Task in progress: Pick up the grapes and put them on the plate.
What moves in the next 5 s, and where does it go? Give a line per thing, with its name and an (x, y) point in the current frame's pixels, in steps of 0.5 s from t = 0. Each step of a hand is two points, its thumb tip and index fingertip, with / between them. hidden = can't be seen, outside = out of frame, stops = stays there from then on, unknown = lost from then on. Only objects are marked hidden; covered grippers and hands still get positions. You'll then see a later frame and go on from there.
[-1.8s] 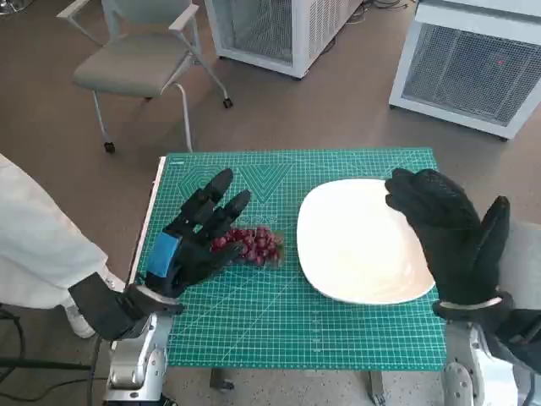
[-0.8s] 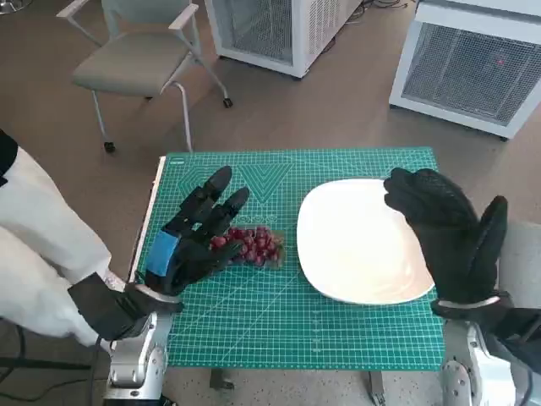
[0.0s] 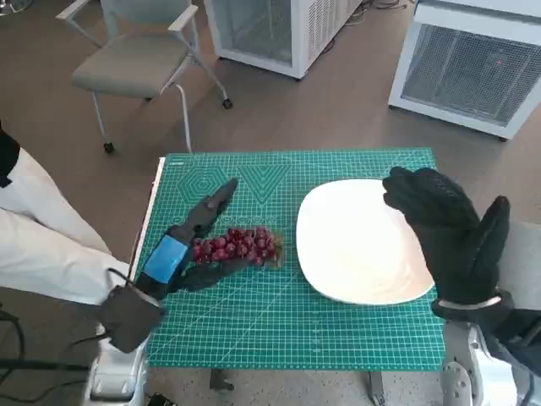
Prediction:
bunch of red grapes: (238, 247) (238, 247) (238, 247) (238, 247) (238, 247) (238, 247) (238, 247) (238, 245) (238, 244) (239, 239) (247, 223)
left black-gloved robot hand: (249, 262)/(235, 180) (236, 289)/(237, 197) (243, 293)/(251, 203) (253, 270)/(262, 202) (251, 261)/(268, 210) (246, 261)/(264, 222) (247, 261)/(267, 220) (250, 259)/(270, 214) (251, 258)/(272, 216) (254, 254)/(275, 213) (264, 239)/(284, 195)
right black-gloved robot hand: (502, 199)/(393, 170) (503, 198)/(394, 171) (503, 200)/(395, 173) (503, 202)/(394, 174) (502, 204)/(393, 176) stops

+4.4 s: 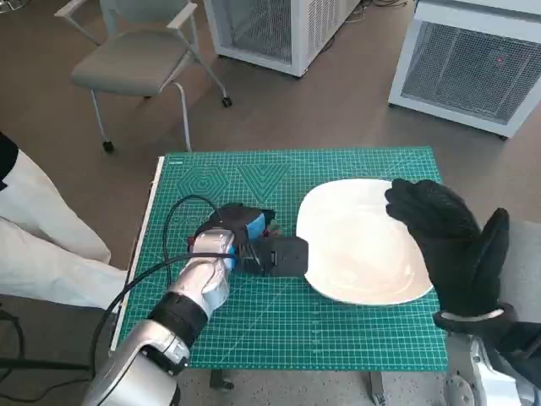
bunch of red grapes: (238, 243) (245, 226) (253, 210) (273, 203) (301, 203) (324, 204) (340, 207) (356, 210) (369, 223) (378, 250) (375, 250)
left black-gloved robot hand: (252, 257)/(274, 217) (262, 242)/(282, 199) (272, 227)/(290, 181) (294, 221)/(310, 172) (325, 220)/(339, 171) (349, 221)/(362, 172) (362, 223)/(376, 178) (374, 226)/(391, 183) (383, 230)/(397, 184) (385, 238)/(391, 179) (355, 205)/(350, 143)
right black-gloved robot hand: (502, 211)/(395, 182) (502, 208)/(395, 179) (502, 205)/(395, 177) (505, 204)/(397, 175) (510, 205)/(401, 175) (515, 207)/(405, 175) (521, 210)/(410, 177) (526, 214)/(415, 178) stops

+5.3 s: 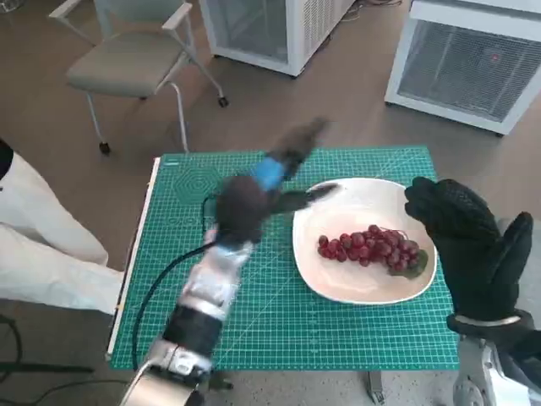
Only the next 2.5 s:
left black-gloved robot hand: (337, 186)/(325, 121) (273, 211)/(272, 160) (241, 224)/(248, 174) (239, 229)/(242, 173) (244, 232)/(237, 172) (247, 234)/(233, 171)
right black-gloved robot hand: (526, 215)/(416, 180) (525, 209)/(413, 175) (522, 203)/(410, 172) (519, 200)/(408, 170) stops

